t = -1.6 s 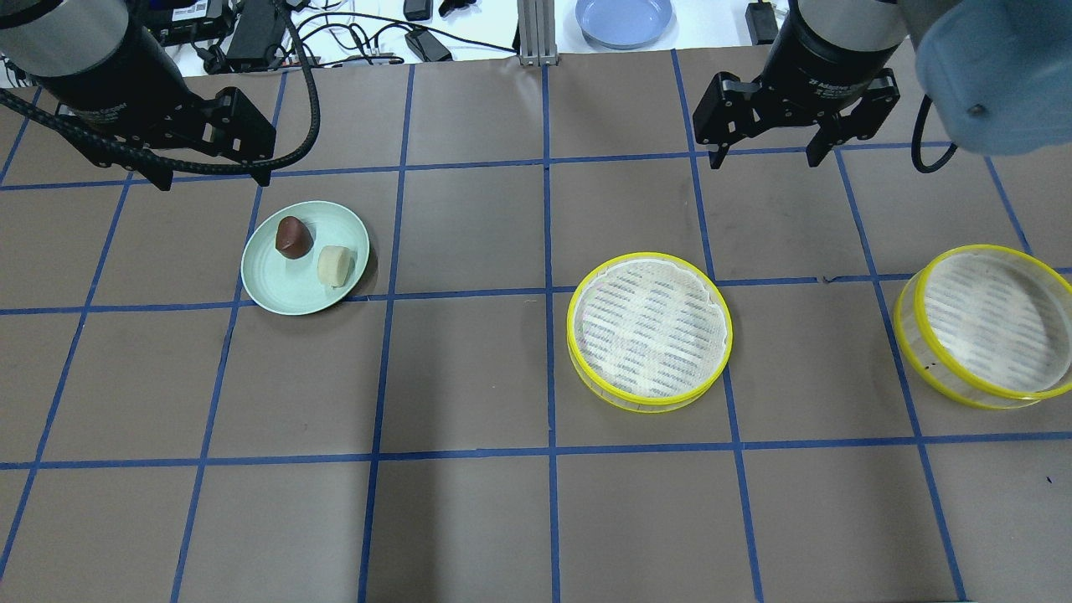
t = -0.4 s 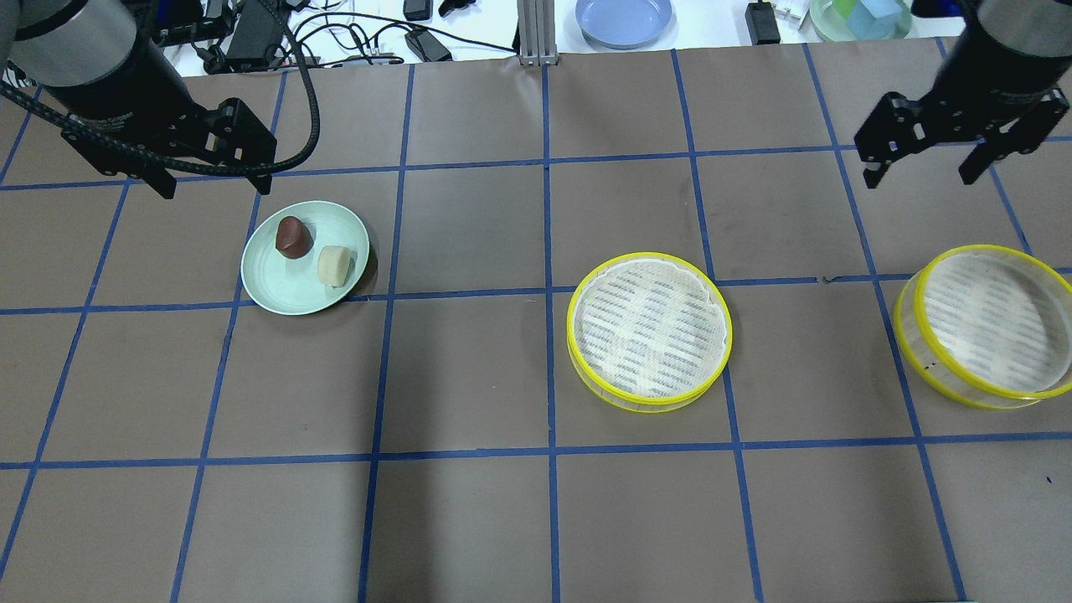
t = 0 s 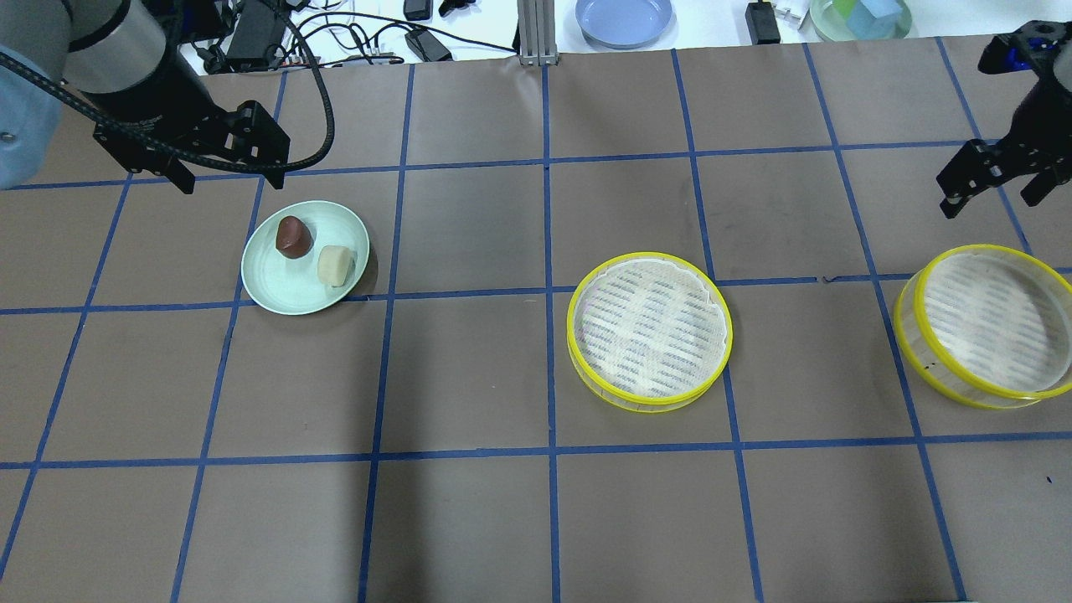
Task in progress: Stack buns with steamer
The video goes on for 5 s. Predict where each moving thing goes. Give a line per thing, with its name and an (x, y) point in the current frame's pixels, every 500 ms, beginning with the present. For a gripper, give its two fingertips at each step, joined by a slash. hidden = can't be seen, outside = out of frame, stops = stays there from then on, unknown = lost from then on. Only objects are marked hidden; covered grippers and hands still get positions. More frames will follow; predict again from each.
white bun: (335, 265) (335, 265) (335, 265) (335, 265) (335, 264) (332, 257) (398, 231) (481, 219) (572, 273) (596, 308) (604, 311)
yellow-rimmed steamer tray: (988, 327) (988, 327) (988, 327) (981, 306) (975, 299) (943, 275) (877, 264) (817, 259) (801, 272) (791, 280) (785, 284)
robot's left gripper: (196, 190)/(278, 185) (222, 208)/(290, 199) (276, 227)/(331, 215) (306, 252)/(349, 242) (314, 264)/(353, 256) (330, 254)/(336, 252) (362, 199)/(368, 197) (482, 212)/(486, 210) (576, 271)/(580, 269) (603, 325)/(610, 322) (597, 331)/(627, 319)
robot's right gripper: (948, 211)/(1024, 200) (1004, 234)/(1063, 216) (1016, 263)/(1065, 243) (1029, 270)/(1042, 265) (1033, 270)/(1039, 268) (1006, 247)/(1012, 245) (942, 239)/(949, 238) (893, 247)/(900, 246) (881, 259)/(888, 258) (867, 271)/(874, 270) (862, 274)/(869, 273)

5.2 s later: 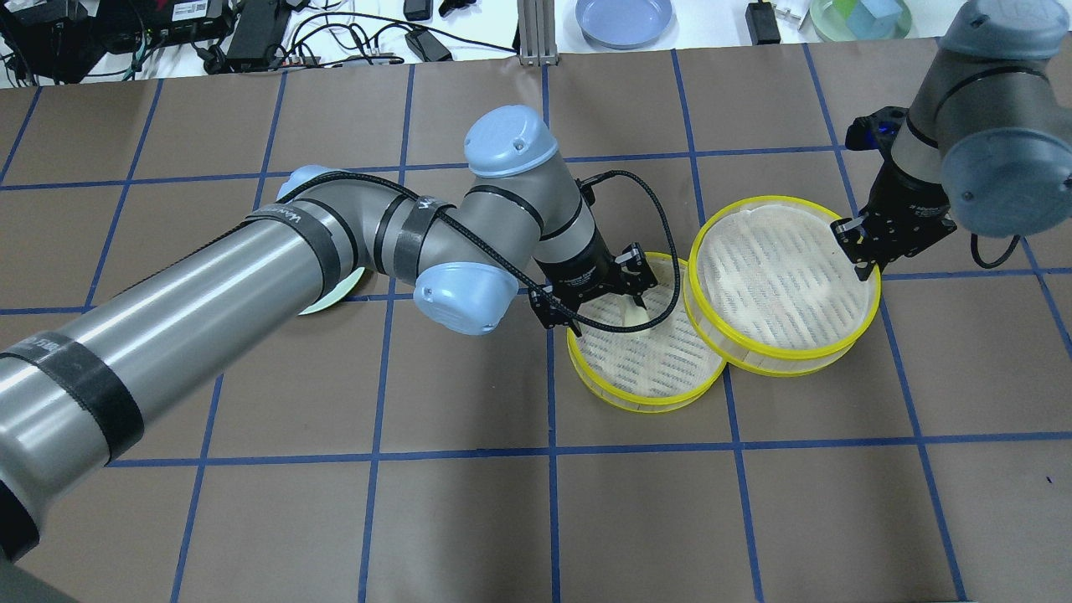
brown bun: hidden hidden (293, 236) (293, 236) (293, 236) (293, 236) (293, 236) (287, 234) (275, 215) (286, 188) (338, 169)
yellow-rimmed steamer tray: (782, 285) (766, 285) (750, 285) (706, 289) (663, 293) (650, 299) (650, 303) (654, 309) stops
robot's left gripper: (585, 330)/(638, 309) (571, 319)/(633, 296) (530, 279)/(590, 255) (393, 205)/(455, 191) (286, 191)/(348, 192) (245, 209)/(302, 215) (270, 238)/(320, 243) (284, 243)/(307, 246) (270, 221)/(279, 221) (288, 192)/(294, 192) (337, 175)/(344, 174)
robot's right gripper: (859, 275)/(867, 275) (843, 275)/(850, 274) (827, 275)/(834, 275) (774, 281)/(780, 281) (739, 285)/(746, 284) (723, 290)/(730, 289) (726, 290)/(732, 289) stops

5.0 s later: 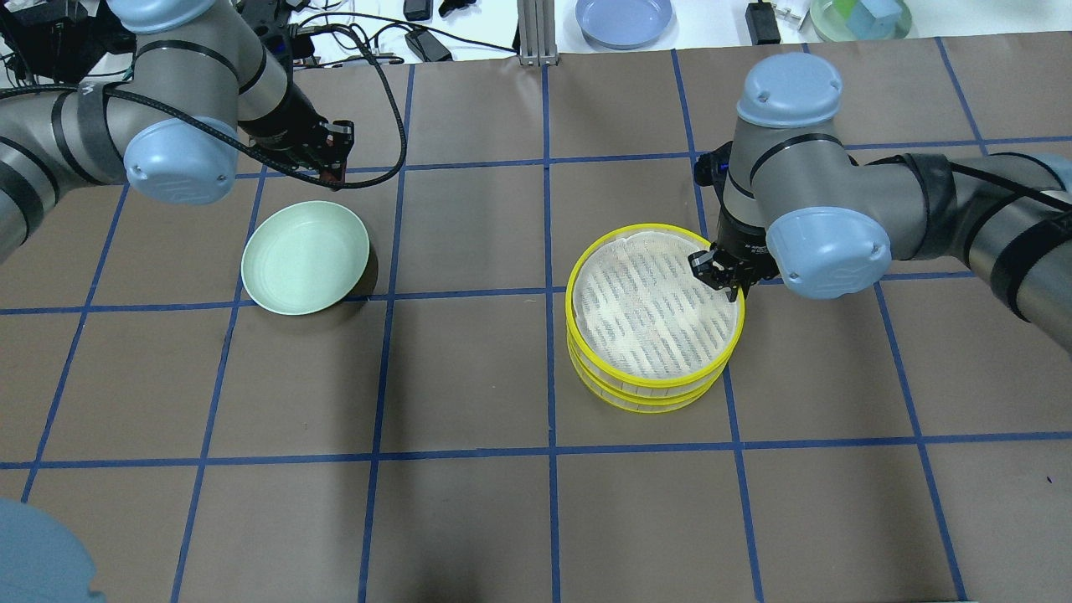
brown bun: (332, 169) (410, 169) (525, 213) (591, 267) (594, 294) (613, 319) (662, 333) (690, 335) stops
robot's left gripper: (333, 176)/(339, 175) (405, 172)/(412, 170) (525, 211)/(531, 207) (591, 271)/(597, 266) (609, 306)/(622, 298) (584, 320)/(642, 281) (583, 314)/(642, 272) (492, 247)/(557, 216) (331, 184)/(407, 165) (202, 164)/(287, 150) (183, 181)/(271, 165)
robot's right gripper: (730, 296)/(737, 295) (730, 298)/(736, 297) (729, 301)/(737, 299) (709, 301)/(760, 291) (708, 253)/(775, 242) (714, 171)/(799, 169) (727, 138)/(820, 137) (729, 133)/(824, 132) stops

